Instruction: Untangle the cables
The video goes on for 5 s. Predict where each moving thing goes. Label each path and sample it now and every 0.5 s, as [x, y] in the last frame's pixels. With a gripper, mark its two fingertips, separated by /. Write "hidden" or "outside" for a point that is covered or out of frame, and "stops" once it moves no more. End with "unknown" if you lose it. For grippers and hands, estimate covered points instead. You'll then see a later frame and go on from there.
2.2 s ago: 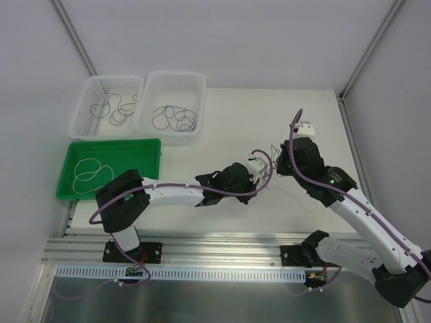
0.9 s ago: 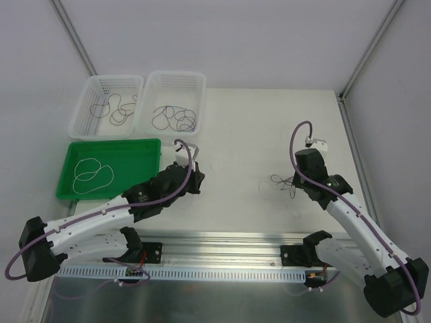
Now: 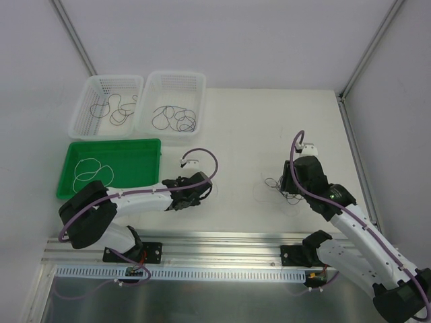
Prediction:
thin white cable: [205, 190] [205, 190] [207, 189] [209, 187] [208, 181] [180, 163] [146, 159] [133, 159] [125, 163] [115, 161] [106, 168]
robot's left gripper: [189, 197]/[195, 197] [180, 193]/[201, 194] [186, 193]/[201, 194] [200, 191]/[200, 191] [197, 179]/[198, 179] [164, 133]/[164, 133] [121, 125]/[122, 125] [106, 152]/[107, 152] [103, 159]/[104, 158] [103, 164]/[121, 148] [129, 153]/[150, 144]
robot's right gripper: [282, 180]/[291, 180] [279, 181]/[289, 181] [273, 184]/[292, 183] [273, 184]/[295, 183] [274, 184]/[296, 184] [275, 185]/[297, 185] [274, 186]/[296, 185] [274, 188]/[296, 187] [273, 190]/[295, 189] [273, 192]/[296, 191] [274, 195]/[293, 195]

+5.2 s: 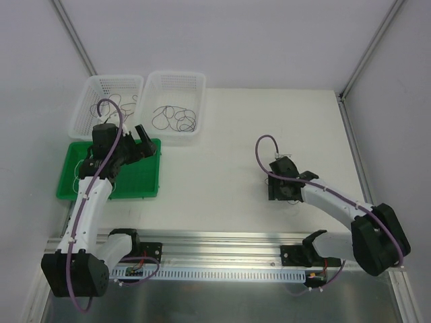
dark purple cable: [285, 190] [269, 191] [250, 183] [250, 186] [251, 188] [252, 187] [283, 187] [324, 187] [298, 201] [301, 201] [302, 201]
dark brown cable: [281, 188] [267, 189] [246, 181] [246, 184] [247, 186] [247, 185] [234, 186] [216, 188] [208, 191] [208, 193] [210, 195]
thin white cable: [273, 193] [267, 197] [255, 198] [252, 199] [251, 202] [248, 199] [225, 193] [196, 185] [200, 194] [206, 202] [211, 216]
robot's left gripper: [134, 153]/[156, 146] [152, 154]/[172, 150] [185, 188]/[205, 188] [206, 185]/[226, 189] [229, 176]/[241, 182] [233, 179]/[234, 179] [209, 169]/[210, 169] [179, 162]/[179, 162] [192, 170]/[193, 170] [195, 172]/[196, 172] [202, 193]/[206, 193]
robot's right gripper: [273, 196]/[287, 196] [246, 192]/[246, 192] [242, 183]/[242, 183] [242, 185]/[242, 185] [242, 187]/[242, 187] [247, 188]/[247, 188] [280, 186]/[280, 186] [307, 184]/[307, 184] [266, 188]/[278, 186] [265, 189]/[287, 187] [295, 188]/[318, 195]

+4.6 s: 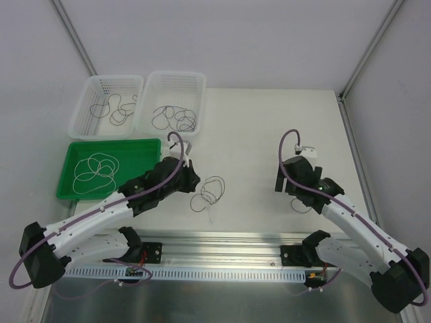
dark purple cable: [302, 201] [302, 201] [301, 201] [299, 195] [277, 187] [244, 184] [238, 193] [239, 196] [241, 195] [244, 186] [242, 162]
thin white cable: [207, 204] [211, 218] [203, 220] stops
robot's left gripper: [199, 178]/[200, 178] [198, 194]/[213, 197] [194, 188]/[215, 192] [193, 188]/[213, 193] [192, 189]/[212, 194] [204, 183]/[224, 189] [214, 185]/[233, 184] [223, 191]/[241, 187] [230, 193]/[242, 191] [237, 185]/[237, 185] [233, 147]/[233, 147]
robot's right gripper: [281, 183]/[304, 186] [300, 192]/[321, 202] [297, 196]/[314, 206] [305, 200]/[308, 201] [284, 190]/[284, 190] [249, 179]/[249, 179] [243, 181]/[243, 181] [242, 179]/[242, 179] [245, 178]/[245, 178] [253, 180]/[255, 179] [259, 187]/[280, 182]

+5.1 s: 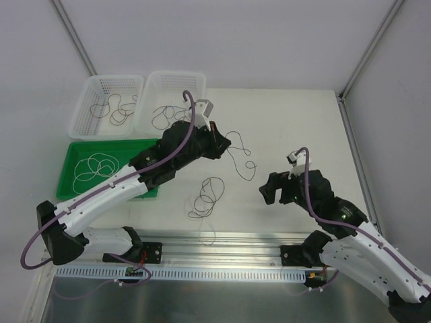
dark purple cable: [241, 156] [195, 111] [175, 92] [171, 106] stops
dark brown cable: [207, 198] [207, 198] [207, 198] [207, 198] [207, 198] [207, 198] [206, 198] [217, 189] [225, 186] [225, 189] [226, 190]
thin white cable: [203, 221] [203, 221] [203, 221] [203, 221] [203, 221] [203, 221] [203, 221] [213, 220] [219, 219] stops
robot's left gripper: [229, 141]/[230, 141] [180, 97]/[181, 97] [160, 77]/[164, 75] [163, 117]/[183, 110] [178, 189]/[197, 186] [183, 209]/[195, 207] [186, 212]/[194, 210] [189, 211]/[196, 209] [195, 202]/[206, 200] [210, 195]/[222, 193] [218, 196]/[219, 196]
robot's right gripper: [261, 188]/[282, 182] [265, 195]/[285, 187] [261, 199]/[281, 190] [257, 201]/[277, 192] [241, 203]/[261, 195] [214, 192]/[223, 188] [212, 194]/[213, 194] [222, 179]/[222, 179] [229, 179]/[229, 179] [228, 183]/[228, 183] [232, 182]/[232, 182]

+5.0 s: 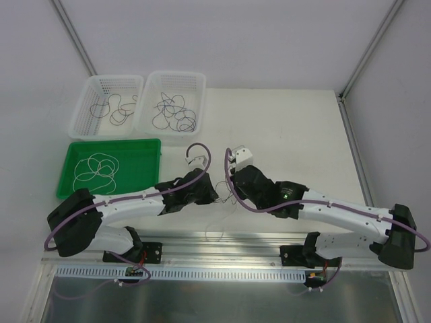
dark brown cable: [226, 190] [259, 181] [272, 184] [257, 203] [251, 208] [249, 212] [251, 207] [250, 202] [243, 196] [235, 195] [235, 197]
thin white cable: [218, 219] [212, 184] [214, 171] [227, 189] [225, 193] [224, 196] [225, 197] [225, 197] [224, 193] stops
robot's left gripper: [217, 195]/[218, 195] [179, 168]/[179, 168] [170, 157]/[170, 157] [203, 181]/[203, 181] [201, 196]/[201, 196] [203, 197]/[204, 197] [205, 198]/[206, 198] [204, 198]/[209, 198] [212, 197]/[223, 200] [230, 202]/[237, 208] [236, 206]/[237, 206]
robot's right gripper: [235, 181]/[235, 181] [293, 172]/[293, 172] [312, 177]/[312, 177] [274, 181]/[274, 181] [254, 195]/[265, 191] [240, 215]/[246, 211] [237, 224]/[240, 222] [239, 222]/[239, 222] [236, 198]/[236, 198] [231, 192]/[231, 192] [230, 190]/[230, 190]

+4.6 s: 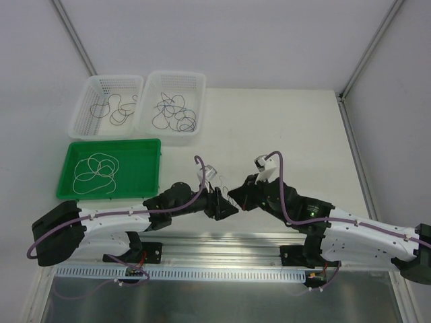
dark brown cable: [234, 195] [235, 197] [236, 197] [238, 197] [236, 198] [238, 200] [233, 201] [227, 201] [226, 202] [229, 203] [231, 204]
thin white cable: [223, 190] [223, 190] [228, 192] [229, 195] [229, 195] [229, 195] [224, 193] [220, 194] [220, 197] [224, 198] [226, 200]
robot's left gripper: [231, 203]/[238, 209] [233, 204]/[233, 204] [229, 206]/[229, 206] [231, 208]/[231, 208] [232, 209]/[232, 209] [233, 211]/[233, 211] [231, 210]/[231, 211] [215, 198]/[216, 198] [216, 201]/[217, 202] [219, 203]/[219, 203] [223, 207]/[223, 208]
robot's right gripper: [230, 192]/[230, 192] [230, 191]/[230, 191] [233, 196]/[239, 194] [242, 189]/[248, 187] [241, 197]/[247, 194] [239, 194]/[239, 194] [229, 204]/[229, 204] [234, 201]/[234, 201] [236, 203]/[236, 203] [235, 203]/[240, 197] [229, 200]/[234, 194]

